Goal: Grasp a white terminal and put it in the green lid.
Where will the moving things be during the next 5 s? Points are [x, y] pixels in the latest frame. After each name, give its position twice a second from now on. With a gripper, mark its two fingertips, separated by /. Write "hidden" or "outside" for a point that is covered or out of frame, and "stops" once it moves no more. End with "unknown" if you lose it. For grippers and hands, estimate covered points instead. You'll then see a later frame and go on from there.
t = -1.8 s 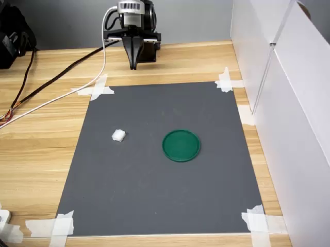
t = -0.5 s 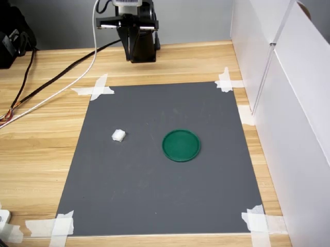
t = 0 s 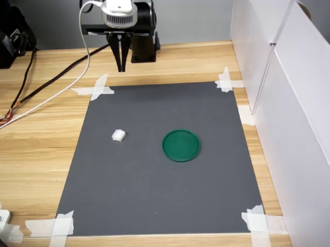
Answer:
gripper: [122, 71]/[122, 71] [120, 81]/[120, 81] [109, 86]/[109, 86] [111, 95]/[96, 103] [124, 94]/[100, 109] [122, 108]/[101, 125] [133, 116]/[116, 134] [133, 118]/[116, 136] [133, 118]/[116, 136] [130, 103]/[111, 120] [125, 105]/[102, 122]

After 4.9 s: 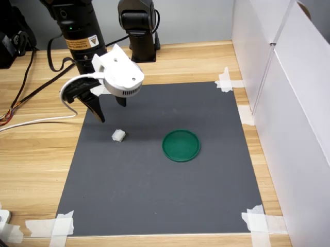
gripper: [124, 104]/[101, 121] [116, 118]/[92, 135] [119, 129]/[97, 146] [121, 133]/[99, 151] [121, 132]/[100, 150] [124, 116]/[101, 134] [132, 109]/[111, 126] [127, 117]/[107, 134] [127, 124]/[107, 140] [128, 127]/[108, 144] [128, 128]/[109, 145]

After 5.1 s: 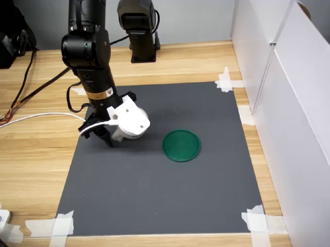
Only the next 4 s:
white terminal block: [119, 135] [120, 132] [152, 132] [177, 134] [176, 141] stops
gripper: [129, 128]/[110, 145] [125, 127]/[114, 136] [154, 120]/[144, 130] [180, 129]/[173, 140] [179, 135]/[172, 146] [186, 130]/[171, 149] [186, 85]/[180, 87] [107, 40]/[107, 40] [116, 53]/[116, 53]

